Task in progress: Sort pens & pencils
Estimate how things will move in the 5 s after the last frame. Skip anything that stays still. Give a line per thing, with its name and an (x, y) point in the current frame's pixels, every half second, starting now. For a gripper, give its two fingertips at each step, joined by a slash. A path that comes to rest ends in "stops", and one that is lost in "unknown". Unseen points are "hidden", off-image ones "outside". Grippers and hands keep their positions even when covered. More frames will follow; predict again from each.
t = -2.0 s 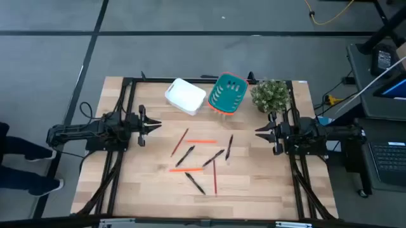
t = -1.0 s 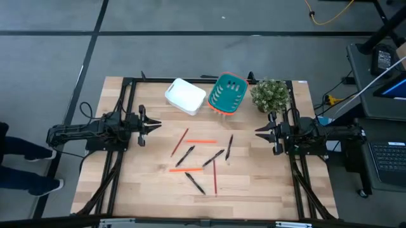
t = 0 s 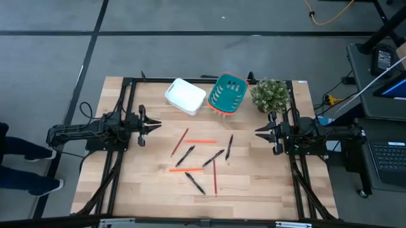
robot's left gripper: (162, 123)/(162, 126) (162, 123)/(162, 126) (162, 123)/(162, 126) (162, 123)/(162, 125) (162, 123)/(162, 125) (164, 127)/(164, 129) (173, 121)/(173, 123) (183, 120)/(183, 123) (180, 125)/(180, 127) stops
robot's right gripper: (255, 134)/(255, 131) (255, 134)/(255, 131) (255, 134)/(255, 131) (255, 134)/(255, 131) (256, 134)/(255, 131) (254, 134)/(254, 130) (250, 125)/(250, 122) (234, 125)/(234, 122) (216, 128)/(216, 125) (208, 130)/(208, 124) (208, 136)/(208, 128)

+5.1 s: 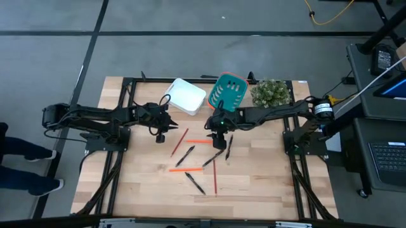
robot's left gripper: (178, 126)/(178, 128) (177, 127)/(177, 129) (173, 128)/(173, 130) (171, 128)/(171, 130) stops
robot's right gripper: (207, 136)/(208, 128) (203, 138)/(203, 131) (202, 141)/(202, 134) (202, 142)/(202, 135) (200, 144)/(200, 136) (201, 145)/(201, 138) (202, 148)/(202, 141) stops

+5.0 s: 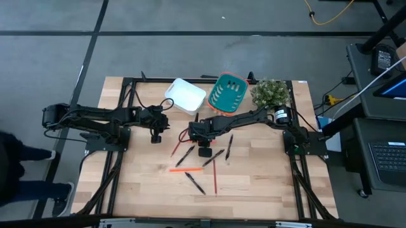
orange pencil: (201, 141) (201, 141) (200, 141) (200, 141) (199, 140) (198, 138) (195, 137) (192, 135) (189, 134) stops
robot's right gripper: (201, 145)/(201, 143) (202, 145)/(202, 143) (201, 145)/(201, 144) (200, 144)/(200, 143) (199, 142)/(199, 141) (197, 139)/(197, 138) (198, 136)/(198, 136) (199, 133)/(199, 133) (192, 136)/(192, 132) (189, 137)/(189, 131) (187, 139)/(187, 133)

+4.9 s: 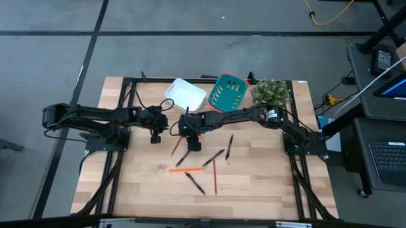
orange pencil: (187, 136) (188, 136) (189, 137) (191, 132) hidden hidden (218, 99) (226, 93) (229, 89) (228, 93) (227, 95)
robot's right gripper: (187, 139)/(187, 132) (187, 141)/(187, 135) (188, 139)/(188, 138) (190, 134)/(190, 133) (196, 118)/(197, 117) (207, 109)/(207, 108) (216, 99)/(217, 99) (225, 93)/(225, 92) (228, 87)/(229, 87) (227, 92)/(228, 91) (227, 93)/(228, 93)

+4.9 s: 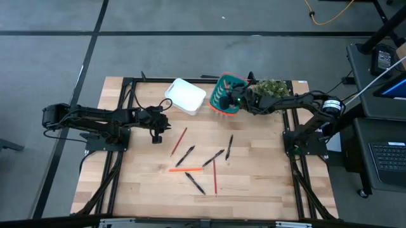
robot's left gripper: (171, 126)/(171, 128) (171, 126)/(171, 128) (173, 126)/(173, 128) (175, 124)/(175, 126) (179, 124)/(179, 127) (178, 132)/(179, 135) (179, 134)/(180, 137) (179, 138)/(181, 141) (180, 140)/(182, 143) stops
robot's right gripper: (227, 93)/(228, 93) (226, 94)/(229, 93) (218, 92)/(220, 90) (211, 95)/(213, 92) (208, 108)/(210, 102) (208, 115)/(209, 108) (208, 117)/(210, 109) (211, 119)/(212, 111) (212, 120)/(214, 113) stops

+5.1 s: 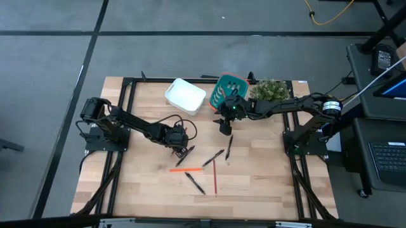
red pencil: (179, 142) (179, 142) (179, 142) (179, 142) (180, 141) (180, 141) (181, 140) (185, 137) (190, 132) (196, 127) (200, 124)
robot's left gripper: (177, 141)/(179, 144) (177, 143)/(179, 146) (176, 143)/(179, 146) (177, 142)/(179, 145) (178, 142)/(179, 144) (179, 143)/(179, 143) (180, 142)/(181, 143) (183, 137)/(183, 138) (188, 135)/(188, 135) (197, 126)/(197, 126) (202, 123)/(203, 123)
robot's right gripper: (213, 121)/(215, 114) (214, 121)/(215, 114) (214, 121)/(215, 114) (214, 121)/(215, 114) (214, 121)/(215, 114) (214, 121)/(215, 114) (214, 121)/(215, 114) (214, 121)/(216, 113) (218, 117)/(220, 110) (228, 119)/(230, 111) (228, 125)/(228, 118)

